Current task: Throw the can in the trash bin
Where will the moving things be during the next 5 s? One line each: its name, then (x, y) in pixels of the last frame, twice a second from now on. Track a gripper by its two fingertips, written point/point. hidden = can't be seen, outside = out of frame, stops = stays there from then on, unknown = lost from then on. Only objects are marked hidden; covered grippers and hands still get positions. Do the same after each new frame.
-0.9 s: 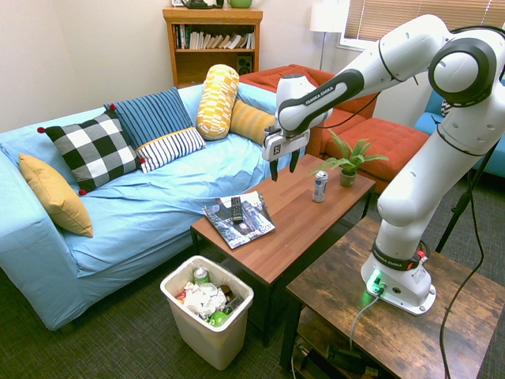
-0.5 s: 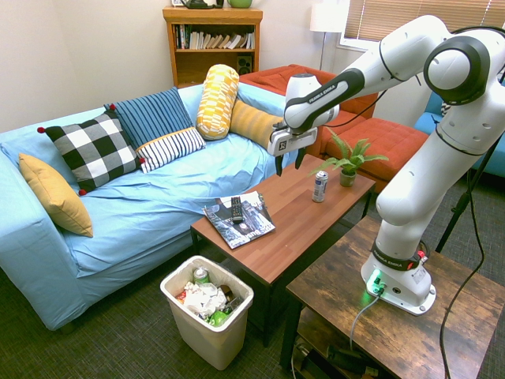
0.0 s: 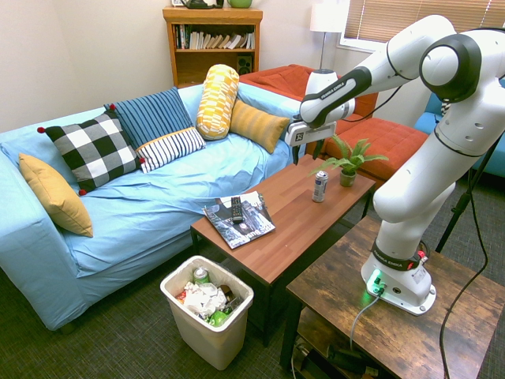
silver drink can: (320, 186) (320, 186) (320, 186) (320, 186) (320, 186) (320, 186) (320, 186) (318, 186) (297, 165) (254, 157) (214, 201)
robot gripper: (296, 164)/(314, 159) (314, 166)/(334, 162) (316, 170)/(336, 168) (314, 176)/(332, 175) (312, 181)/(331, 180) (312, 183)/(330, 182) (312, 186)/(329, 185) (312, 185)/(325, 184) (291, 166)/(303, 163) (249, 159)/(260, 154) (210, 205)/(220, 197)

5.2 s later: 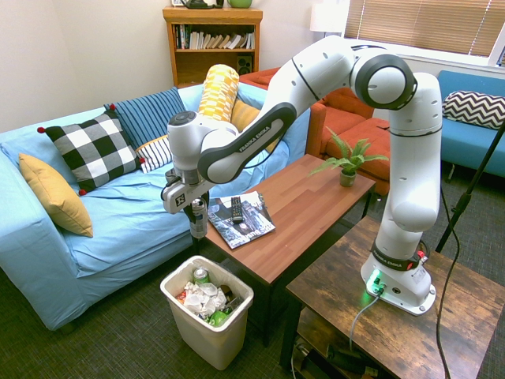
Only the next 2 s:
silver drink can: (198, 219) (201, 244) (206, 269) (212, 280) (215, 284)
robot gripper: (194, 223)/(204, 215) (196, 249)/(206, 241) (200, 274)/(210, 265) (206, 283)/(217, 273) (208, 284)/(219, 272)

